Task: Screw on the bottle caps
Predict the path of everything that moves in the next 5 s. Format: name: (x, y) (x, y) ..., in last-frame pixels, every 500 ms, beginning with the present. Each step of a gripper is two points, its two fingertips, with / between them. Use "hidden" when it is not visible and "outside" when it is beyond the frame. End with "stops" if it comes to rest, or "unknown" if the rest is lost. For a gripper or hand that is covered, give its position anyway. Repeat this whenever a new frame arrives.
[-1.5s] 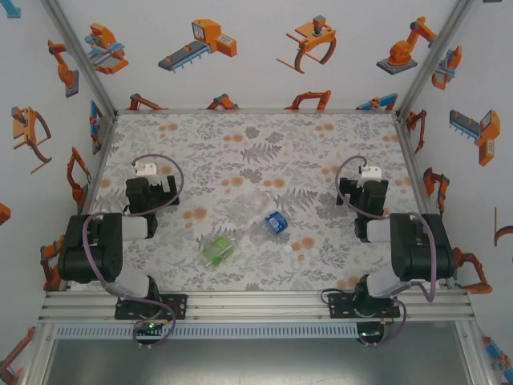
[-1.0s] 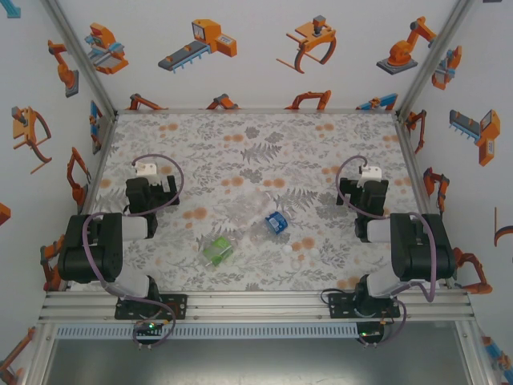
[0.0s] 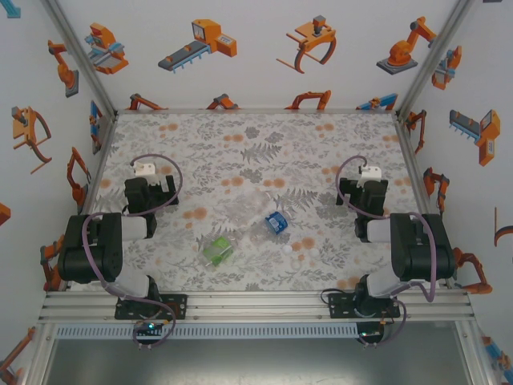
clear unlabeled plastic bottle: (248, 207) (248, 207) (248, 207) (248, 207) (248, 207) (248, 207) (248, 207) (248, 207) (248, 207) (246, 202) (247, 188)
robot's left gripper: (147, 181)/(173, 180) (145, 173)/(172, 171) (160, 173)/(188, 172) (200, 187)/(226, 194) (220, 187)/(243, 198) (236, 189)/(256, 202) (241, 200)/(258, 211) (244, 199)/(259, 210) (245, 200)/(258, 211) (244, 200)/(255, 209) (245, 186)/(257, 194)
robot's right gripper: (345, 181)/(372, 183) (349, 171)/(377, 174) (326, 177)/(348, 182) (310, 193)/(330, 199) (312, 198)/(331, 205) (312, 200)/(331, 207) (311, 203)/(331, 210) (311, 204)/(330, 211) (310, 205)/(330, 212) (311, 204)/(330, 211) (306, 196)/(324, 202)

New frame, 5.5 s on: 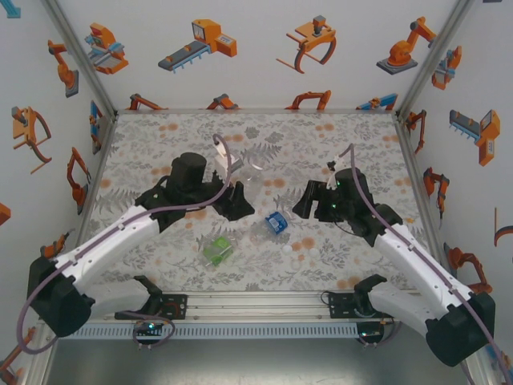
clear unlabeled plastic bottle: (246, 189) (241, 194) (236, 198) (233, 199) (231, 201) (230, 201) (229, 200) (229, 198) stops
robot's left gripper: (246, 187)/(256, 197) (238, 191)/(246, 203) (234, 197)/(243, 207) (229, 200)/(238, 210) (230, 201)/(239, 211) (230, 200)/(239, 210) (229, 200)/(239, 209) (228, 198)/(239, 206) (231, 198)/(242, 206) stops
robot's right gripper: (299, 196)/(317, 199) (309, 214)/(327, 217) (306, 232)/(323, 232) (306, 233)/(323, 233) (306, 239)/(320, 240) (306, 239)/(318, 239) (308, 239)/(317, 240) (312, 217)/(321, 217) (316, 217)/(325, 217) stops

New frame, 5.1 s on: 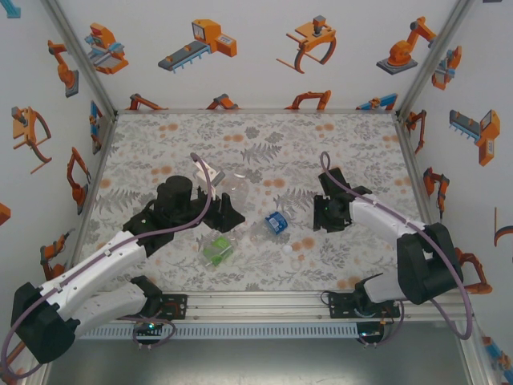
robot's right gripper: (316, 217)/(327, 218) (315, 217)/(327, 218) (315, 215)/(326, 216) (314, 216)/(326, 218) (316, 219)/(323, 220) (307, 214)/(312, 216) (319, 215)/(328, 220) (321, 218)/(335, 222) (311, 215)/(323, 216) (310, 217)/(321, 218) (310, 218)/(320, 218)

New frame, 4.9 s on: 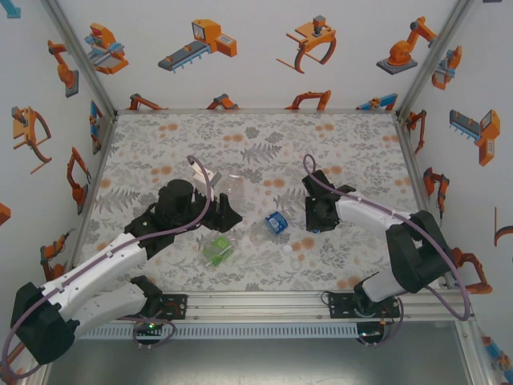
clear unlabeled plastic bottle: (230, 197) (230, 197) (229, 205) (234, 218) (235, 225) (233, 226) (232, 228) (231, 229) (231, 229) (232, 228) (234, 225)
white and blue bottle cap: (315, 230) (315, 230) (315, 227) hidden (275, 218) (272, 222) (268, 226) (265, 229) (264, 228) (264, 226) (264, 220)
robot's left gripper: (228, 197)/(240, 204) (228, 197)/(240, 203) (229, 205)/(240, 215) (239, 214)/(242, 230) (244, 222)/(243, 240) (242, 223)/(242, 241) (243, 225)/(242, 244) (244, 227)/(242, 246) (246, 228)/(245, 247) (244, 224)/(245, 243) (243, 222)/(245, 239)
robot's right gripper: (310, 218)/(320, 218) (310, 217)/(319, 217) (308, 209)/(317, 209) (289, 199)/(296, 194) (272, 212)/(274, 203) (268, 220)/(270, 209) (267, 221)/(268, 210) (264, 227)/(264, 215) (264, 225)/(265, 214) (265, 207)/(271, 208) (267, 203)/(274, 208)

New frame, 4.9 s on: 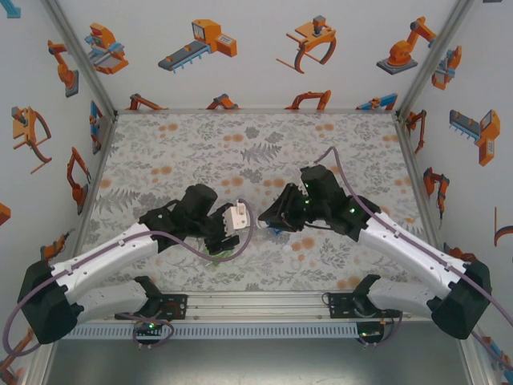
clear unlabeled plastic bottle: (233, 226) (236, 221) (230, 217) stops
white and blue bottle cap: (264, 221) (267, 214) (258, 205) (256, 204) (258, 207) (258, 208) (257, 207) (258, 206) (258, 205) (258, 206) (259, 209)
robot's left gripper: (241, 224)/(244, 241) (248, 215)/(250, 234) (240, 212)/(242, 230) (238, 206)/(238, 224) (240, 209)/(240, 227) (240, 208)/(240, 226) (240, 208)/(239, 226) (237, 205)/(238, 223) (237, 206)/(239, 223) (239, 207)/(239, 225) (240, 210)/(240, 228)
robot's right gripper: (267, 206)/(273, 211) (265, 190)/(278, 191) (264, 206)/(272, 192) (259, 209)/(262, 190) (255, 211)/(255, 193) (255, 210)/(255, 196) (254, 207)/(254, 196) (256, 189)/(262, 188) (261, 188)/(268, 193) (263, 184)/(277, 178) (260, 212)/(262, 191)

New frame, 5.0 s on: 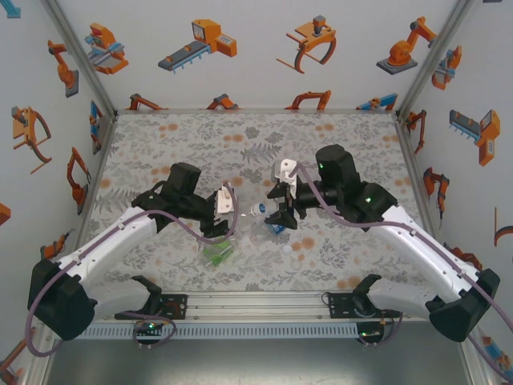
robot's right gripper: (260, 212)/(262, 192) (256, 212)/(256, 195) (254, 210)/(254, 200) (251, 199)/(255, 194) (256, 192)/(263, 196) (253, 190)/(266, 189) (256, 213)/(258, 191) (252, 217)/(251, 197) (251, 212)/(250, 201) (252, 192)/(258, 192) (253, 188)/(262, 192)

